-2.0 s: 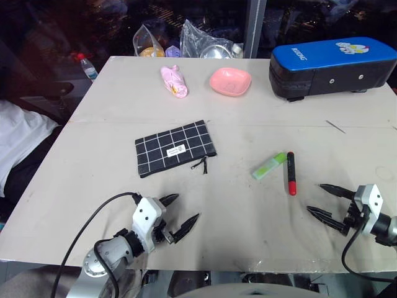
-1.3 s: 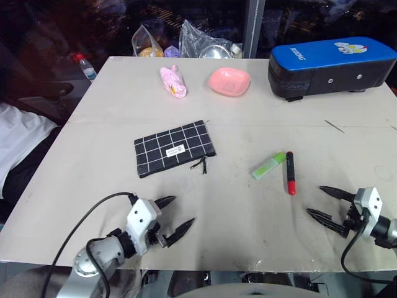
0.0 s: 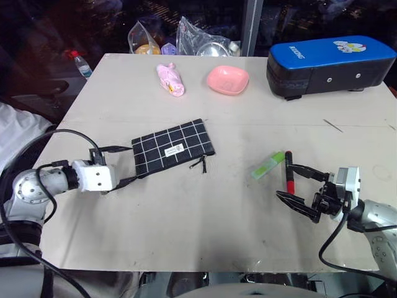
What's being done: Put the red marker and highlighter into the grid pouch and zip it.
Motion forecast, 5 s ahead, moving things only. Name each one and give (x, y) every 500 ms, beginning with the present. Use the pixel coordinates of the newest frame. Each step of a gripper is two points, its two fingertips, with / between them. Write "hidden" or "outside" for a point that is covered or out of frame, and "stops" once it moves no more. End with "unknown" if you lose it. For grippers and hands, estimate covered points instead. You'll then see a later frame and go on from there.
black grid pouch: (175, 148) (179, 145) (185, 143) (191, 140) (199, 136) (209, 129) (219, 122) (229, 116) (236, 126) (238, 129) (237, 131)
left gripper: (133, 148)/(138, 177) (144, 145)/(150, 172) (155, 140)/(160, 165) (165, 135)/(170, 159) (181, 139)/(183, 155) (192, 140)/(192, 144) (198, 132)/(199, 136) (204, 124)/(206, 127) (212, 132)/(213, 135) (213, 140)/(215, 143) (211, 143)/(212, 147)
right gripper: (288, 166)/(275, 192) (290, 165)/(276, 191) (291, 164)/(277, 190) (292, 163)/(277, 188) (293, 164)/(277, 189) (292, 153)/(273, 176) (290, 134)/(267, 154) (288, 116)/(262, 132) (287, 106)/(259, 121) (287, 113)/(261, 127) (284, 119)/(259, 133)

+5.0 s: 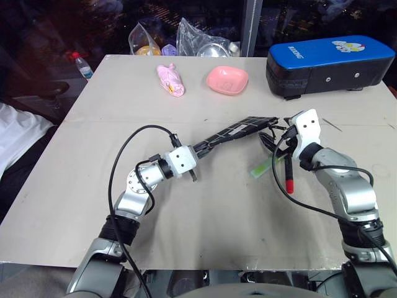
black grid pouch: (237, 131) (236, 132) (235, 132) (234, 132) (235, 132) (235, 132) (237, 133) (235, 135) (234, 138) (242, 135) (249, 145)
left gripper: (211, 143)/(212, 147) (210, 145)/(211, 148) (210, 145)/(211, 148) (209, 146)/(210, 149) (210, 145)/(211, 148) (210, 144)/(211, 147) (209, 142)/(210, 145) (208, 140)/(209, 143) (210, 142)/(211, 145) (215, 150)/(216, 153) (215, 153)/(216, 156)
right gripper: (284, 119)/(259, 133) (280, 123)/(261, 134) (275, 127)/(260, 137) (272, 127)/(258, 135) (266, 127)/(263, 130) (263, 129)/(260, 131) (256, 132)/(253, 134) (247, 135)/(244, 138) (236, 138)/(234, 142) (226, 144)/(224, 148) (218, 155)/(216, 159)

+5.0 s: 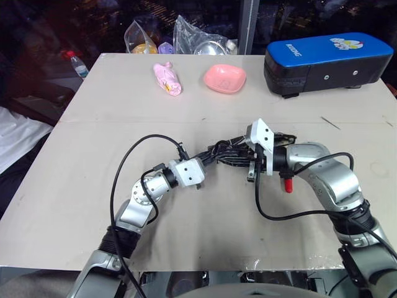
black grid pouch: (249, 145) (248, 136) (246, 135) (243, 137) (234, 129) (235, 125) (237, 125) (238, 125) (241, 126) (244, 133) (240, 122)
red and black marker: (291, 173) (291, 173) (291, 173) (291, 173) (291, 173) (290, 172) (288, 165) (288, 138) (271, 128) (247, 132) (228, 127)
green highlighter: (269, 166) (269, 166) (269, 166) (269, 166) (269, 166) (268, 164) (265, 163) (261, 163) stops
left gripper: (215, 153)/(216, 156) (212, 138)/(213, 142) (208, 136)/(210, 139) (213, 140)/(215, 143) (211, 137)/(212, 140) (210, 134)/(211, 137) (210, 132)/(211, 135) (211, 133)/(213, 136) (213, 133)/(215, 136) (217, 137)/(218, 140) (208, 127)/(210, 130)
right gripper: (218, 155)/(216, 159) (244, 162)/(243, 165) (256, 129)/(253, 132) (234, 133)/(233, 139) (222, 123)/(218, 145) (270, 148)/(254, 165) (298, 161)/(277, 173) (297, 137)/(287, 147) (281, 125)/(279, 134) (246, 128)/(246, 135) (280, 93)/(267, 127)

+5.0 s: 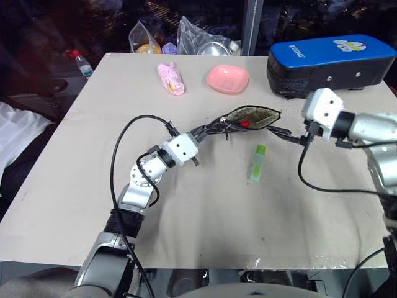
black grid pouch: (240, 122) (231, 115) (233, 117) (236, 118) (241, 121) (242, 121) (244, 124) (246, 125) (247, 129) (247, 129) (248, 126)
red and black marker: (228, 127) (223, 121) (224, 122) (225, 122) hidden (234, 127) (234, 127) (235, 128) (237, 131) (236, 131) hidden
green highlighter: (258, 163) (258, 163) (263, 159) (271, 146) (259, 124) (255, 123) (250, 125) (250, 127) (251, 129) (250, 129) hidden
left gripper: (208, 127)/(210, 130) (202, 120)/(204, 123) (204, 122)/(205, 124) (207, 124)/(209, 126) (213, 127)/(215, 130) (216, 130)/(217, 133) (216, 130)/(218, 133) (218, 130)/(219, 133) (221, 138)/(222, 141) (222, 141)/(223, 144) (222, 141)/(223, 144)
right gripper: (280, 93)/(267, 127) (270, 156)/(249, 164) (268, 160)/(253, 166) (274, 144)/(269, 152) (262, 117)/(260, 130) (253, 99)/(245, 129) (274, 114)/(257, 142) (249, 143)/(229, 154) (234, 137)/(220, 146) (230, 138)/(227, 142) (245, 129)/(243, 132)

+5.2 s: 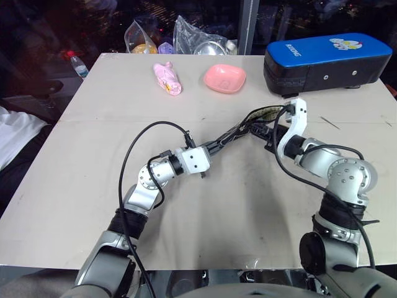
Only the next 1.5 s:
black grid pouch: (248, 125) (243, 127) (236, 130) (230, 132)
left gripper: (222, 142)/(223, 145) (211, 148)/(217, 155) (197, 156)/(209, 168) (183, 165)/(200, 181)
right gripper: (251, 125)/(249, 129) (270, 127)/(264, 135) (289, 136)/(277, 148) (308, 144)/(290, 161)

